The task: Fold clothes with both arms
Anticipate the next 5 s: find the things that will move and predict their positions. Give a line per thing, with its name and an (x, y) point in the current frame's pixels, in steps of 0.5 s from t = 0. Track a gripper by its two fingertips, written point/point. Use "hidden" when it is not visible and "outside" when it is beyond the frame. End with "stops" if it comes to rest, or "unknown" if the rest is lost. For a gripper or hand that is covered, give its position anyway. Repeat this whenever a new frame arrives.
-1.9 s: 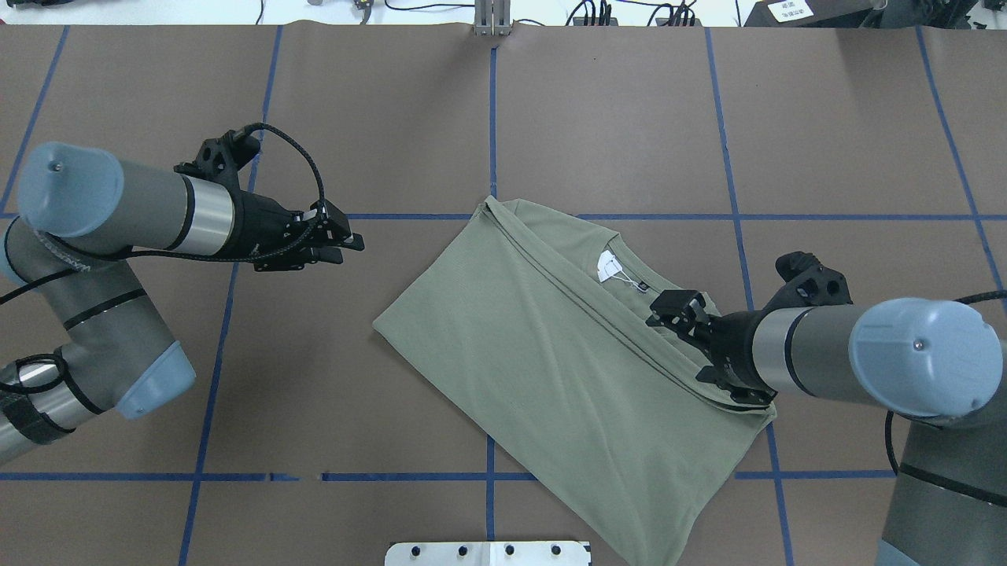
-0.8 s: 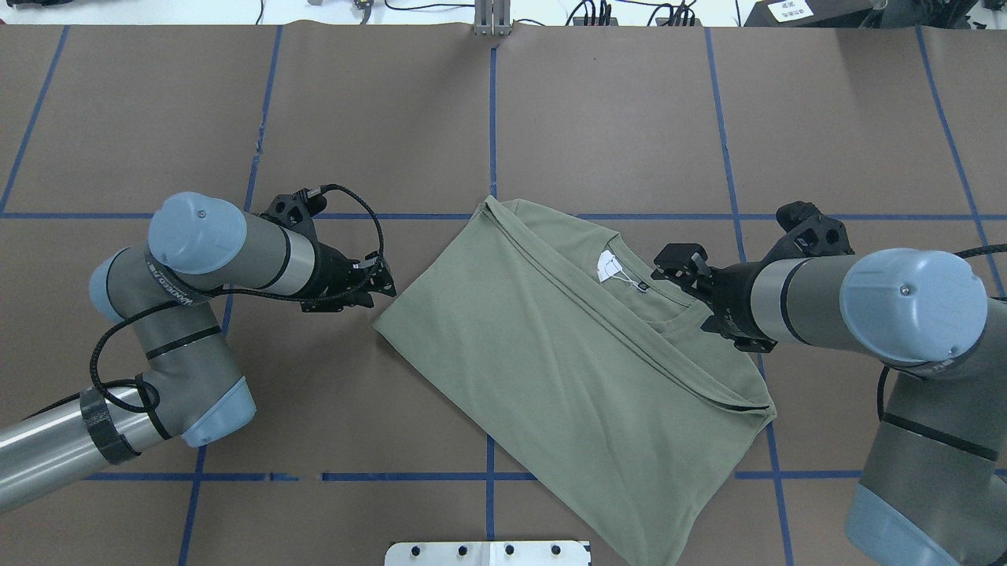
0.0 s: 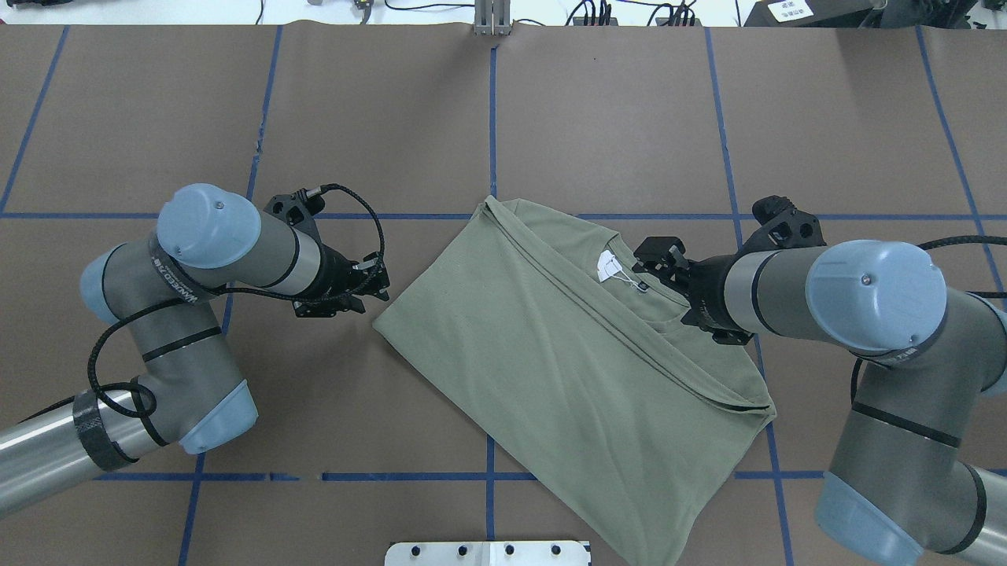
olive green shirt: (577, 365) (577, 365) (575, 363) (548, 340) (522, 316) (507, 285) (502, 278) stops
robot's left gripper: (364, 307)/(386, 295) (367, 325)/(388, 315) (377, 327)/(388, 321) (364, 289)/(365, 289) (372, 170)/(373, 169) (406, 121)/(407, 120) (382, 116)/(396, 111) (369, 124)/(389, 116) stops
robot's right gripper: (639, 267)/(684, 314) (638, 269)/(683, 315) (638, 270)/(683, 316) (631, 267)/(676, 313) (625, 262)/(669, 309) (623, 263)/(667, 310) (601, 278)/(648, 323) (558, 338)/(616, 363) (552, 387)/(605, 391) (565, 396)/(581, 391) (565, 402)/(578, 397)

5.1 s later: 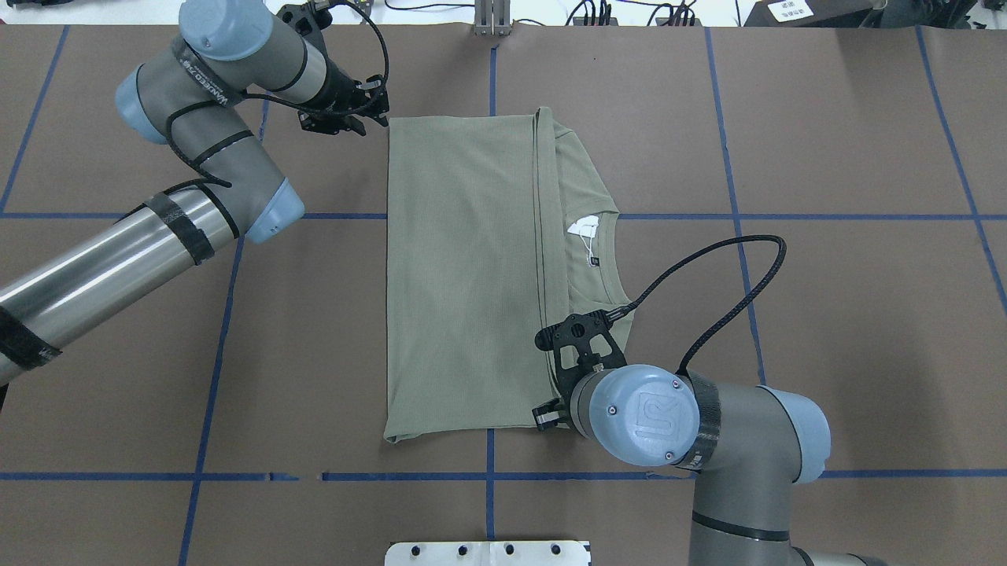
robot's left gripper: (365, 130)/(386, 122) (364, 129)/(385, 121) (366, 125)/(386, 117) (369, 122)/(390, 113) (369, 122)/(390, 113) (368, 122)/(389, 113) (360, 115)/(381, 106) (336, 110)/(357, 100) (329, 113)/(354, 101) stops
robot's right gripper: (565, 402)/(578, 397) (574, 395)/(574, 395) (608, 390)/(608, 390) (624, 406)/(624, 406) (630, 408)/(631, 408) (615, 409)/(638, 407) (591, 338)/(619, 338) (556, 234)/(614, 228) (546, 197)/(600, 189) (550, 194)/(602, 187) (583, 188)/(634, 179)

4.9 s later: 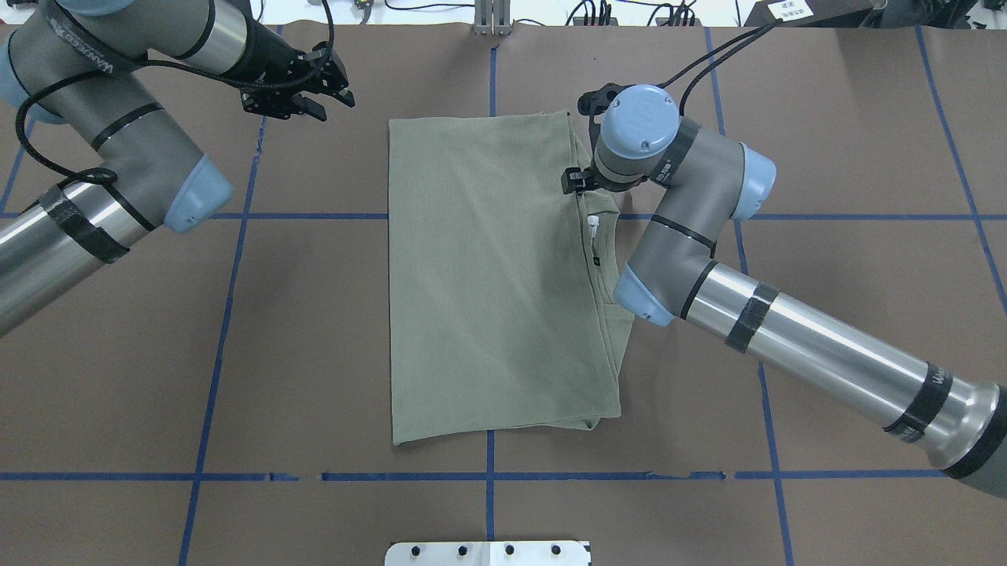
robot's left gripper: (327, 114)/(352, 102) (327, 114)/(352, 101) (325, 116)/(351, 103) (323, 118)/(349, 105) (323, 117)/(349, 105) (323, 117)/(349, 105) (323, 118)/(349, 105) (329, 133)/(355, 118) (368, 266)/(392, 246) (385, 379)/(410, 357) (374, 433)/(400, 410)
robot's right gripper: (579, 189)/(631, 180) (581, 199)/(635, 202) (557, 281)/(608, 306) (555, 342)/(604, 376) (568, 363)/(615, 399) (579, 372)/(615, 399) (595, 384)/(609, 394) (598, 392)/(601, 394) stops

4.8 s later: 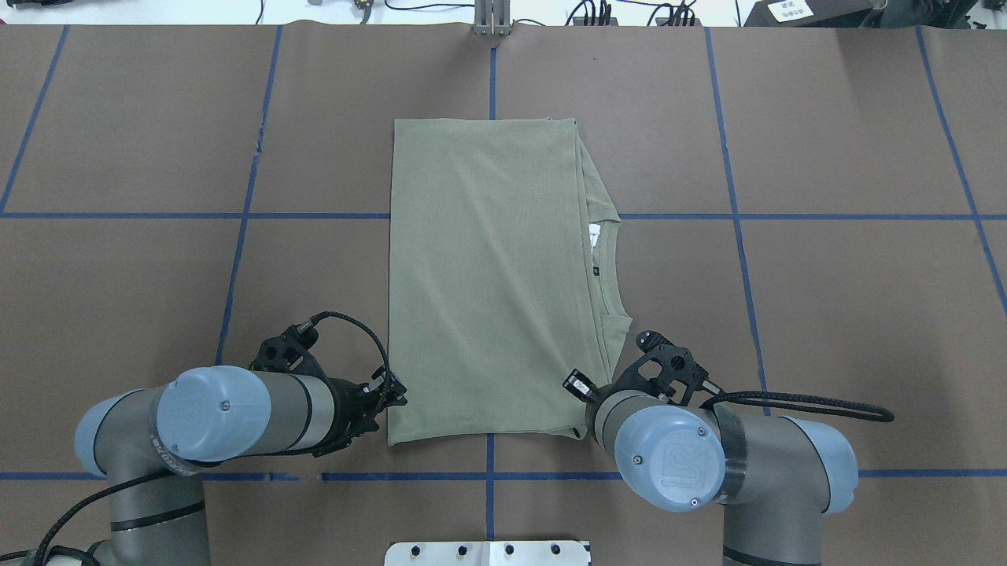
olive green shirt: (500, 280) (500, 280) (500, 280) (500, 280) (500, 280) (500, 283) (499, 307) (502, 301) (504, 269) (503, 250) (499, 243)
robot's left gripper: (377, 419)/(402, 396) (376, 444)/(402, 421) (379, 453)/(405, 430) (384, 453)/(409, 432) (391, 444)/(403, 434) (397, 437)/(399, 436) (403, 466)/(404, 465) (416, 379)/(417, 378) (412, 227)/(413, 226) (408, 183)/(409, 182) (395, 175)/(397, 174)
robot's right gripper: (594, 397)/(597, 399) (593, 398)/(596, 400) (593, 400)/(596, 402) (593, 400)/(596, 402) (592, 400)/(595, 402) (591, 401)/(593, 404) (583, 433)/(586, 436) (590, 382)/(593, 385) (588, 275)/(591, 278) (577, 208)/(580, 211) (571, 186)/(573, 188)

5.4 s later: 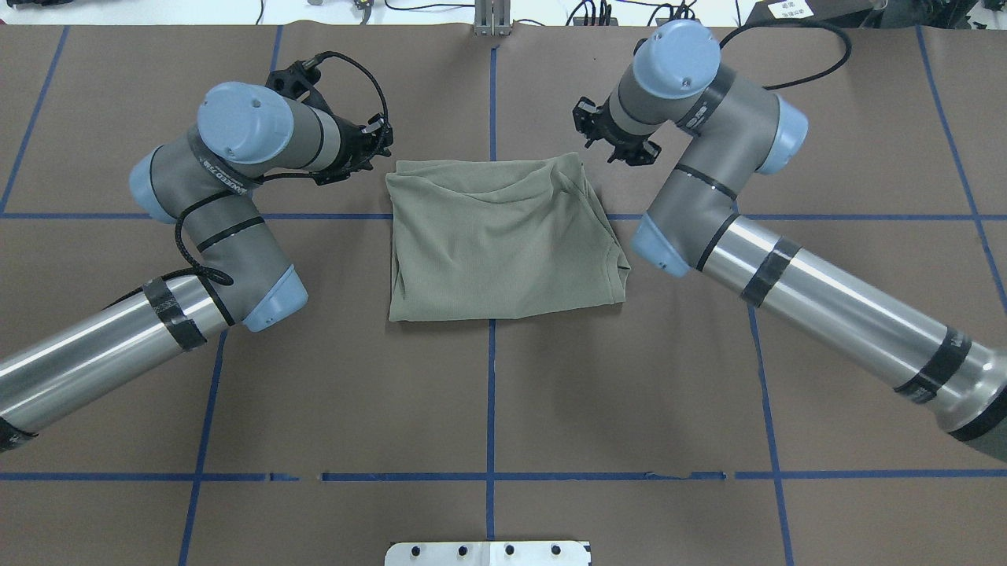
robot's left gripper: (374, 161)/(385, 154) (353, 144)/(371, 133) (300, 134)/(319, 127) (180, 111)/(201, 111) (5, 62)/(45, 73) outside outside outside outside outside outside
robot's right gripper: (591, 144)/(610, 156) (651, 86)/(699, 110) (695, 82)/(745, 108) (816, 106)/(870, 121) (973, 108)/outside outside outside outside outside (992, 148)/outside (990, 148)/outside

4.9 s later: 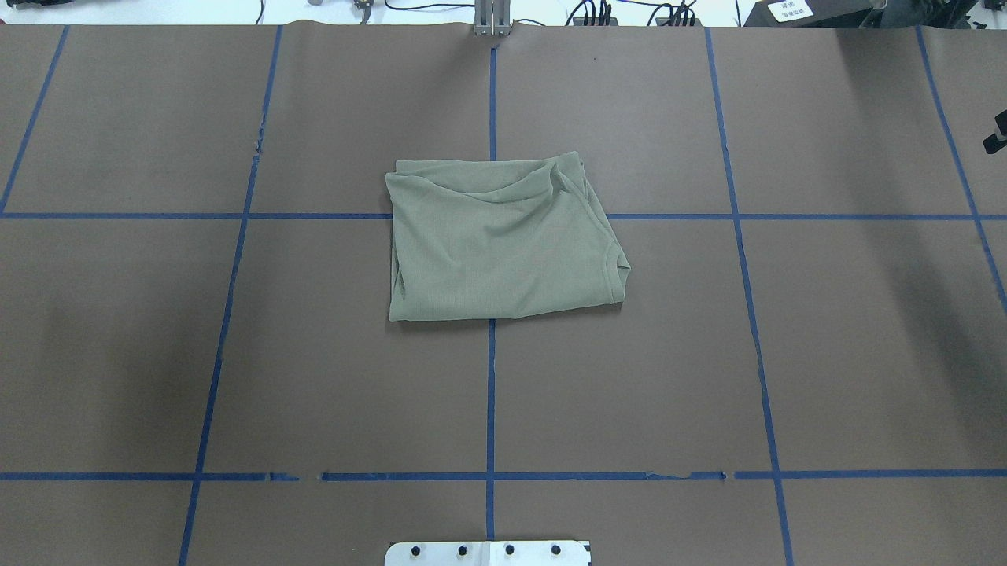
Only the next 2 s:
robot's right gripper: (989, 149)/outside (992, 146)/outside (999, 154)/outside outside outside

